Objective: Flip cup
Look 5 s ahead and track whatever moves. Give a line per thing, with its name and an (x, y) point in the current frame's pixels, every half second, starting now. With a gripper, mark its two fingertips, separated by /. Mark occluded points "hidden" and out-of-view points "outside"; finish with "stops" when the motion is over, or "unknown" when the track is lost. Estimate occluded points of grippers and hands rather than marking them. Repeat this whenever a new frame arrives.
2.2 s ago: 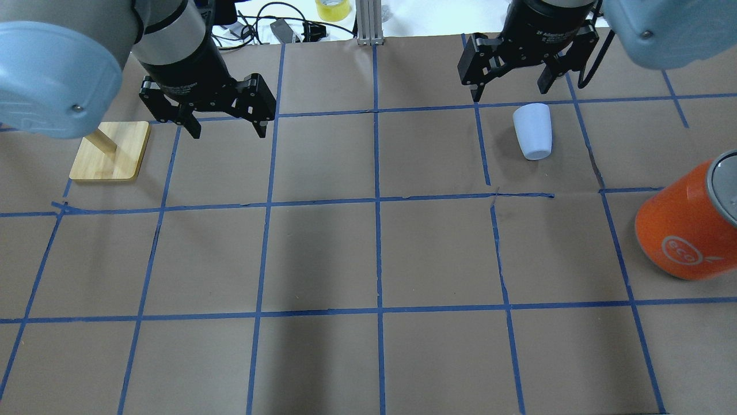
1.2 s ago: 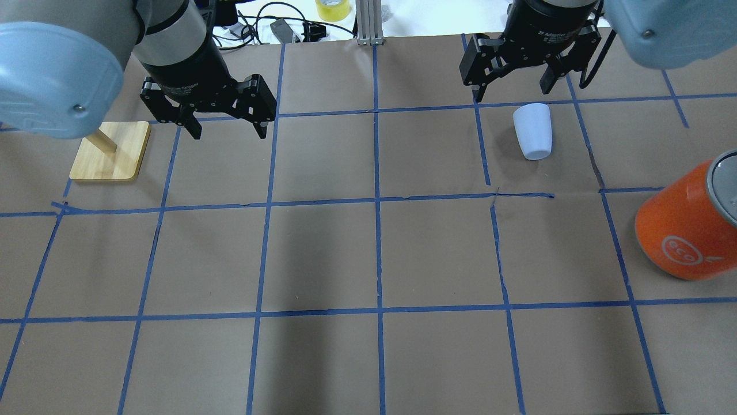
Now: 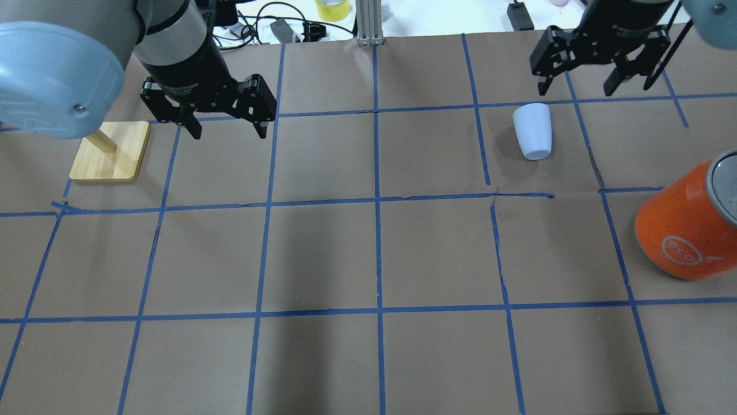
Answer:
pale blue cup: (533, 130) (533, 130) (533, 130) (533, 130) (527, 125) (521, 120) (500, 116) (424, 128) (384, 141) (366, 159) (353, 179)
robot's right gripper: (555, 95)/(614, 98) (547, 106)/(593, 108) (532, 122)/(572, 123) (524, 130)/(562, 130) (520, 132)/(557, 133) (521, 130)/(553, 131) (487, 119)/(519, 115) (406, 139)/(435, 124) (364, 161)/(384, 135) (352, 184)/(359, 153) (357, 194)/(358, 163)

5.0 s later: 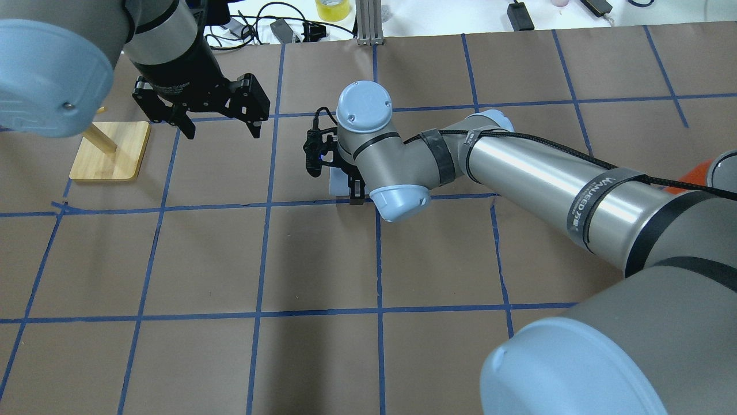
robot's left gripper: (197, 135)/(256, 133) (199, 140)/(258, 138) (200, 141)/(259, 140) (201, 144)/(260, 142) (220, 151)/(274, 145) (261, 158)/(307, 150) (292, 158)/(330, 146) (309, 163)/(341, 151) (310, 174)/(336, 162) (324, 178)/(345, 163) (330, 182)/(350, 166)
robot's right gripper: (357, 194)/(358, 163) (356, 196)/(355, 165) (356, 196)/(356, 161) (363, 182)/(365, 141) (410, 151)/(424, 104) (513, 149)/(549, 106) (526, 140)/(587, 122) (524, 130)/(590, 124) (523, 120)/(590, 119) stops

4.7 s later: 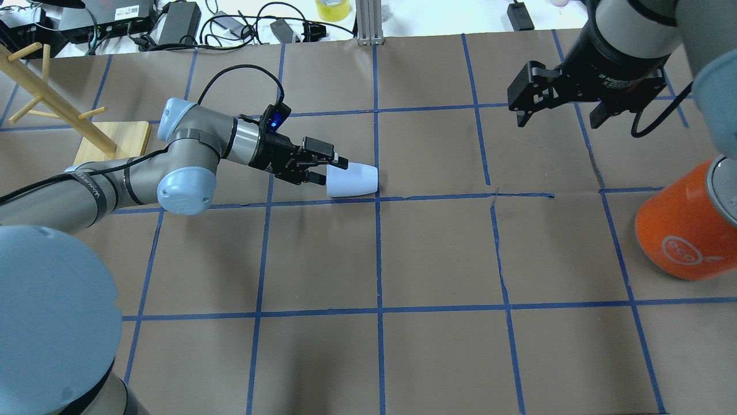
pale blue cup: (351, 180) (353, 181) (355, 180) (360, 175) (356, 149) (316, 143) (267, 139) (213, 133) (199, 134) stops
robot's left gripper: (327, 179)/(348, 164) (334, 182)/(353, 168) (353, 177)/(363, 167) (360, 169)/(361, 167) (364, 140)/(365, 138) (316, 133)/(318, 131) (239, 132)/(242, 133) (212, 136)/(214, 136) (206, 140)/(207, 142) (203, 145)/(205, 146) (200, 150)/(201, 152)

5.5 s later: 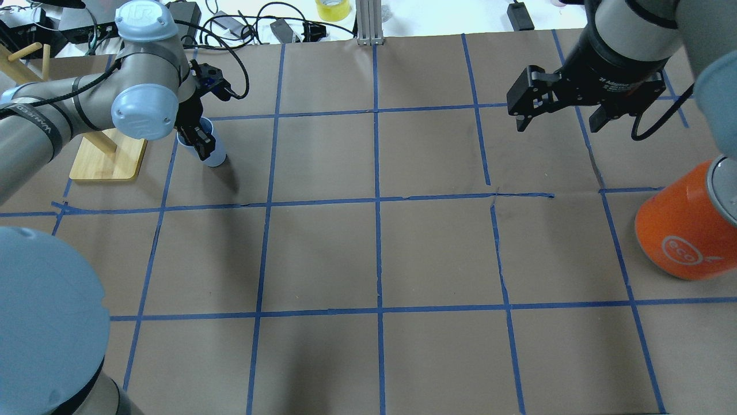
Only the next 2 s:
robot's left gripper: (194, 147)/(204, 156) (185, 127)/(213, 150) (178, 119)/(214, 139) (169, 124)/(220, 138) (166, 133)/(229, 136)

